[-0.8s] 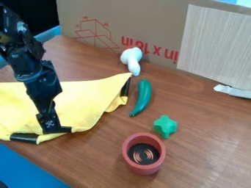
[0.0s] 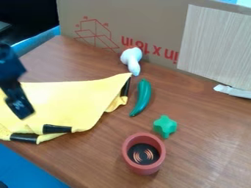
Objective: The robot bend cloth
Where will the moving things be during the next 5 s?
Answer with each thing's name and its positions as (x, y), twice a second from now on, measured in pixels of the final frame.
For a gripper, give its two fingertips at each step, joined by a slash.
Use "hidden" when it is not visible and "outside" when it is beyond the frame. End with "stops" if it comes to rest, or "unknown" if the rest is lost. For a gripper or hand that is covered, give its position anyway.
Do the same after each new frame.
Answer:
yellow cloth with black tape: (55, 105) (55, 105) (55, 105) (55, 105) (55, 105) (55, 105) (55, 106) (54, 107) (53, 106) (57, 105) (67, 105)
black robot gripper: (24, 118)/(30, 113) outside outside outside outside outside outside outside outside outside (50, 69)/(55, 64)

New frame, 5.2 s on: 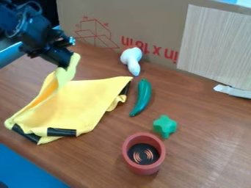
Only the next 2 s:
yellow cloth with black tape: (72, 105) (81, 103) (90, 100) (99, 102) (99, 103)
green toy chili pepper: (143, 97) (144, 98) (148, 99) (154, 101) (154, 101)
black robot gripper: (66, 68)/(71, 62) (90, 67)/(95, 63) (110, 73)/(115, 69) (122, 85)/(129, 82) (120, 87)/(138, 85)

